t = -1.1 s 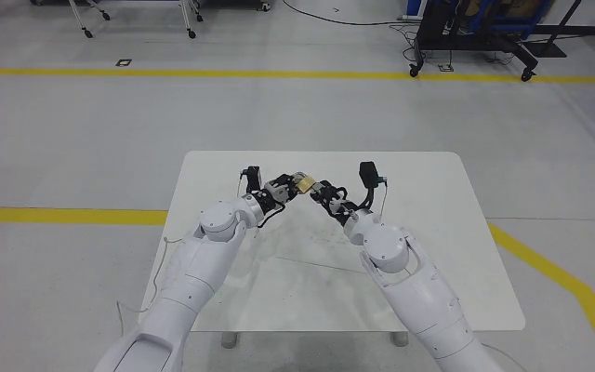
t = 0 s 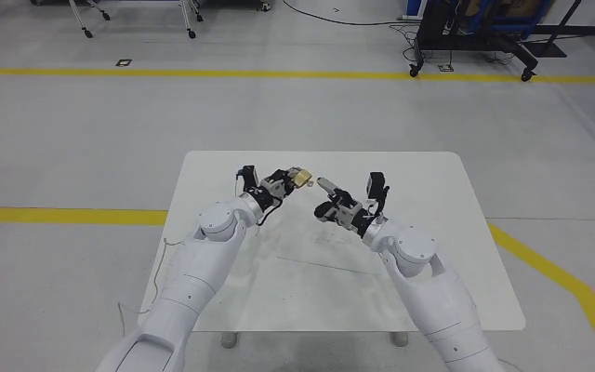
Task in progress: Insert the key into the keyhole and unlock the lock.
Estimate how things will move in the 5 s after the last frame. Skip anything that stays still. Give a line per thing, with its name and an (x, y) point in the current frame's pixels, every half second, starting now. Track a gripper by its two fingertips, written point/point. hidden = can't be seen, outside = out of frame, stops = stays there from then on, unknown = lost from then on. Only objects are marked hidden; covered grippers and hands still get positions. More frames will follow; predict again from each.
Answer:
brass padlock: (300, 176) (301, 177) (303, 179) (303, 179) (303, 178) (304, 173) (306, 165) (310, 167) (313, 168) (316, 169) (319, 170)
small silver key: (308, 182) (309, 184) (310, 186) (309, 187) (310, 187) (312, 182) (314, 175) (319, 177) (322, 179) (325, 179) (329, 179)
robot's left gripper: (301, 169)/(301, 168) (304, 171)/(304, 171) (304, 172)/(304, 172) (305, 172)/(305, 171) (301, 168)/(301, 168) (300, 164)/(300, 163) (307, 156)/(307, 155) (309, 157)/(309, 157) (313, 157)/(313, 157) (316, 159)/(316, 159) (319, 163)/(319, 163)
robot's right gripper: (321, 177)/(319, 209) (309, 190)/(309, 190) (312, 181)/(312, 190) (313, 184)/(313, 185) (315, 187)/(315, 187) (325, 184)/(324, 187) (343, 166)/(321, 211) (339, 169)/(319, 203) (326, 177)/(319, 189) (327, 176)/(325, 179) (331, 177)/(330, 178)

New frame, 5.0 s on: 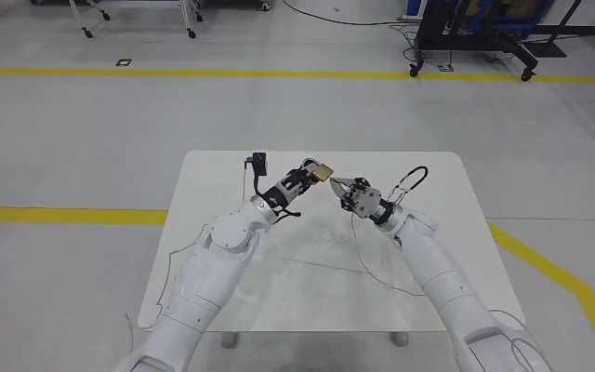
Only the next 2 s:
brass padlock: (319, 170) (318, 173) (317, 188) (321, 214) (323, 229)
small silver key: (329, 179) (329, 180) (323, 199) (326, 225) (327, 239)
robot's left gripper: (319, 163)/(319, 163) (315, 165)/(315, 165) (309, 165)/(308, 165) (326, 207)/(326, 207) (316, 223)/(337, 214)
robot's right gripper: (331, 177)/(330, 178) (330, 180)/(330, 180) (351, 166)/(327, 208) (415, 166)/(378, 208) (415, 166)/(378, 207)

